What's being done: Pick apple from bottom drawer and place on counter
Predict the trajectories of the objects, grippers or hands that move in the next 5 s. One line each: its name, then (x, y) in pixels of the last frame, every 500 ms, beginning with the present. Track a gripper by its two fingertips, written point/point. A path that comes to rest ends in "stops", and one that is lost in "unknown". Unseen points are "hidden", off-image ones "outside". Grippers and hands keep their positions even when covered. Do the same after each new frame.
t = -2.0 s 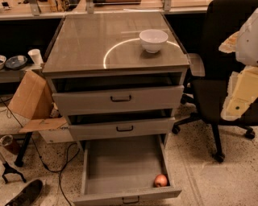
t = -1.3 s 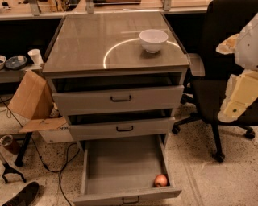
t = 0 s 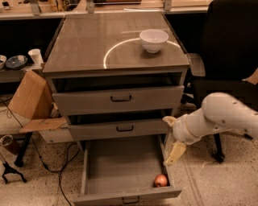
robot gripper with yellow fingers: (166, 164)/(163, 119) (165, 167)/(163, 123) (163, 170)/(163, 128) (163, 174)/(163, 134) (164, 181)/(162, 144) (161, 184)/(162, 147) (161, 185)/(162, 148) (160, 185)/(162, 148) (158, 183)/(160, 148) (157, 179)/(157, 150) (156, 179)/(155, 152)

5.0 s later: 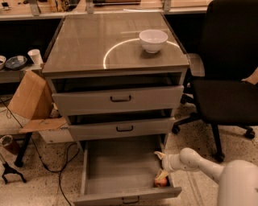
robot gripper with yellow fingers: (156, 179)/(155, 152) (157, 182)/(155, 155) (158, 183)/(156, 157) (159, 183)/(157, 156) (158, 181)/(156, 154) (157, 181)/(155, 154) (157, 183)/(155, 155) (157, 184)/(155, 156) (159, 187)/(157, 160) (161, 190)/(158, 163) (161, 191)/(158, 169)

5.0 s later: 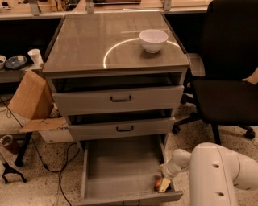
robot gripper with yellow fingers: (161, 191)/(158, 169) (161, 190)/(157, 174) (160, 189)/(158, 176) (158, 185)/(157, 178) (158, 184)/(157, 173) (159, 186)/(157, 164) (160, 188)/(158, 156) (158, 181)/(156, 158) (156, 174)/(155, 160) (157, 177)/(155, 156) (158, 179)/(156, 155)

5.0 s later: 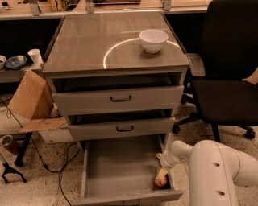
red apple: (160, 181) (160, 180) (160, 180) (160, 180) (160, 180) (160, 177) (161, 173) (160, 167) (156, 161) (156, 161) (162, 167)
robot gripper with yellow fingers: (158, 179)/(156, 155) (159, 185)/(158, 161) (158, 187)/(157, 168) (158, 187)/(156, 172) (157, 186)/(156, 172) (156, 184)/(156, 169) (156, 179)/(156, 164) (156, 174)/(155, 158) (152, 168)/(152, 152) (149, 168)/(151, 151) (154, 171)/(156, 154)

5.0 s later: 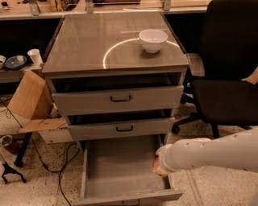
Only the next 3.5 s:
red apple: (162, 167) (162, 166) (160, 165) (157, 151) (164, 137) (177, 126) hidden hidden
robot gripper with yellow fingers: (154, 171)/(156, 154) (153, 168)/(156, 153) (151, 166)/(154, 152) (148, 152)/(153, 139) (155, 138)/(163, 126) (173, 118)/(183, 108) (194, 90)/(201, 86) (194, 90)/(201, 86)

